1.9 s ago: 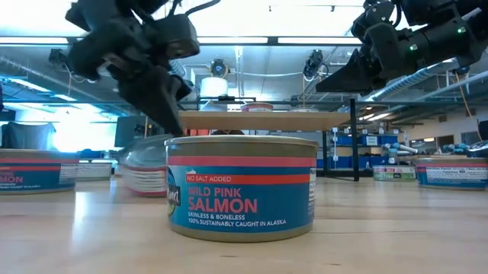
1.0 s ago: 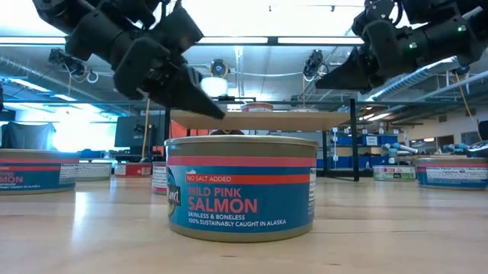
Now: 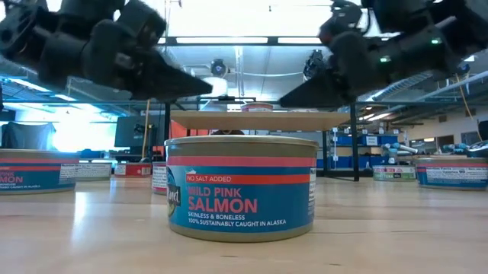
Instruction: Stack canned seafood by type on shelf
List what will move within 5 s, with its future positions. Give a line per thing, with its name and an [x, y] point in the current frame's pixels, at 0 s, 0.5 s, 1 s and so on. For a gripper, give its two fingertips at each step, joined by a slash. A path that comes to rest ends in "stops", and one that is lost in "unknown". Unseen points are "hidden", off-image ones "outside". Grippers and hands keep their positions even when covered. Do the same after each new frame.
pink-labeled seafood can: [185, 178] [185, 178] [185, 178] [185, 178] [185, 178] [185, 178] [181, 169] [177, 161] [175, 157] stops
robot's left gripper: [209, 90]/[209, 90] [197, 125]/[197, 125] [195, 163]/[195, 163] [201, 172]/[201, 172] [200, 173]/[200, 173] [200, 175]/[200, 175] [199, 177]/[199, 177] [197, 179]/[197, 179] stops
robot's right gripper: [277, 106]/[277, 106] [222, 123]/[222, 123] [208, 166]/[208, 165] [211, 168]/[211, 168] [222, 180]/[222, 180] [208, 175]/[208, 174] [199, 166]/[199, 165] [192, 123]/[193, 123] [189, 121]/[190, 121] [181, 108]/[184, 109] [191, 122]/[195, 122]

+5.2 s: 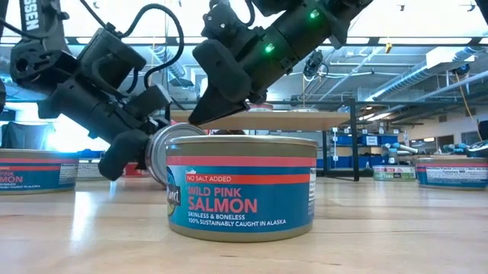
pink-labeled seafood can: [178, 156] [181, 156] [183, 156] [185, 156] [184, 156] [182, 156] [183, 156] [198, 124] [217, 79] [216, 83] [216, 87]
robot's left gripper: [188, 173]/[188, 173] [175, 142]/[175, 142] [173, 98]/[172, 96] [174, 110]/[174, 107] [174, 124]/[180, 121] [176, 137]/[182, 138] [182, 138]/[185, 137] [193, 116]/[194, 117] [215, 32]/[217, 36] [212, 50]/[214, 59] [215, 74]/[216, 81]
robot's right gripper: [192, 123]/[196, 123] [222, 93]/[225, 94] [256, 110]/[257, 110] [293, 116]/[293, 117] [289, 111]/[289, 111] [288, 110]/[289, 111] [288, 111]/[289, 111] [289, 111]/[289, 111] [289, 111]/[289, 111] [289, 111]/[289, 111] [294, 121]/[295, 121]

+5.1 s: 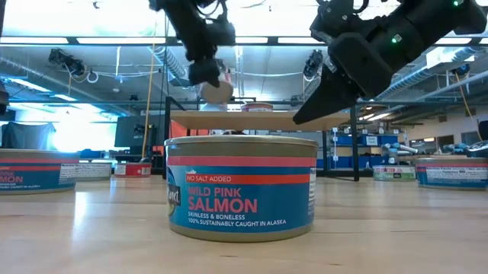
pink-labeled seafood can: [216, 88] [213, 100] [211, 108] stops
robot's left gripper: [216, 79]/[217, 87] [216, 101]/[216, 109] [216, 101]/[216, 112] [220, 99]/[219, 110] [233, 79]/[235, 85] [236, 79]/[236, 79] [230, 53]/[230, 53] [214, 30]/[214, 30] [186, 29]/[186, 29] [164, 21]/[163, 20] [163, 28]/[162, 27]
robot's right gripper: [295, 122]/[295, 122] [293, 121]/[294, 121] [294, 121]/[294, 121] [294, 121]/[294, 121] [294, 123]/[295, 123] [293, 121]/[294, 121] [292, 122]/[293, 122] [290, 120]/[290, 120] [288, 111]/[288, 111] [336, 104]/[335, 105] [378, 128]/[378, 129]

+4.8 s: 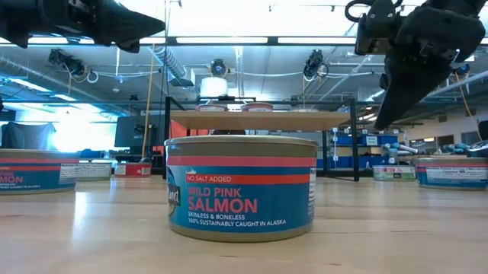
robot's right gripper: [380, 129]/[379, 130] [378, 128]/[377, 129] [319, 96]/[319, 97] [283, 90]/[284, 91] [273, 74]/[273, 75] [270, 68]/[270, 69] [263, 67]/[263, 67] [169, 57]/[169, 57] [84, 76]/[85, 77] [62, 117]/[63, 118] [64, 117]/[65, 117]

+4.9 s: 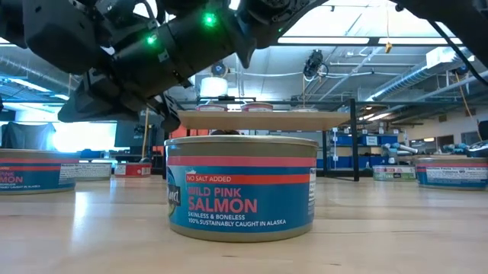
blue salmon can: [32, 171] [32, 171] [32, 171] [32, 171] [32, 171] [35, 171] [46, 171] [66, 171] [101, 171] [108, 171] [108, 171]
robot's right gripper: [64, 116]/[65, 117] [69, 114]/[70, 114] [72, 113]/[73, 114] [64, 113]/[64, 113] [61, 128]/[62, 128] [50, 138]/[50, 138] [69, 153]/[69, 153] [90, 156]/[90, 156] [127, 152]/[127, 152] [118, 130]/[118, 130] [124, 127]/[124, 127]

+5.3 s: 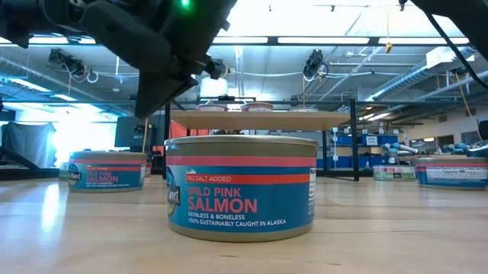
blue salmon can: [108, 171] [108, 171] [108, 171] [111, 171] [153, 167] [254, 158] [320, 155] [334, 155] [317, 157] [307, 159] [303, 160]
blue salmon can: [241, 188] [241, 188] [241, 188] [241, 188] [244, 189] [252, 190] stops
robot's left gripper: [165, 24]/[164, 24] [165, 24]/[164, 23] [165, 19]/[164, 18] [164, 30]/[163, 30] [164, 31]/[163, 30] [166, 35]/[165, 35] [166, 40]/[165, 40] [166, 41]/[165, 40] [165, 47]/[165, 46] [166, 57]/[166, 57] [169, 64]/[169, 64]
robot's right gripper: [142, 116]/[142, 116] [144, 122]/[144, 122] [133, 157]/[136, 155] [123, 157]/[127, 152] [159, 185]/[159, 184] [196, 136]/[196, 135] [315, 95]/[315, 95] [399, 167]/[399, 167] [303, 113]/[303, 113] [346, 138]/[346, 138] [339, 126]/[339, 126]

